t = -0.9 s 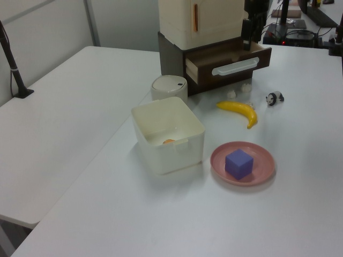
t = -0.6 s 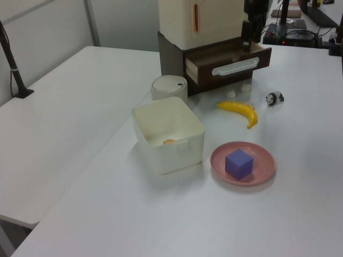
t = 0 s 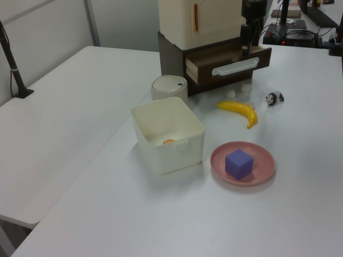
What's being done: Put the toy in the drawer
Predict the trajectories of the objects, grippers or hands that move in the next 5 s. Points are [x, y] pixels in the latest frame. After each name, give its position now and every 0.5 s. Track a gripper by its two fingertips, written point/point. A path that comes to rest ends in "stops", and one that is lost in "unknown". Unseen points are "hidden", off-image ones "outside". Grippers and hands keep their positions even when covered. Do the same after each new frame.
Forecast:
panda toy: [275, 99] [275, 99] [275, 99] [275, 99] [275, 99] [275, 99] [275, 99] [275, 99] [275, 99] [274, 88] [268, 59]
gripper: [254, 46]/[245, 56] [254, 46]/[245, 56] [255, 45]/[246, 54] [255, 44]/[244, 52] [255, 51]/[245, 60] [265, 55]/[269, 63] [268, 67]/[279, 78] [270, 82]/[283, 94] [273, 94]/[284, 103] [273, 87]/[279, 92] [270, 57]/[276, 63]

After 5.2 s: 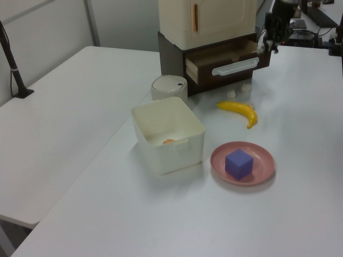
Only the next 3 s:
panda toy: [266, 47] [247, 39] [234, 49] [232, 56] stops
gripper: [267, 43]/[272, 49] [247, 33]/[250, 38] [235, 53]/[237, 59] [233, 45]/[235, 55] [253, 33]/[255, 42] [261, 53]/[252, 62] [253, 55]/[248, 66]

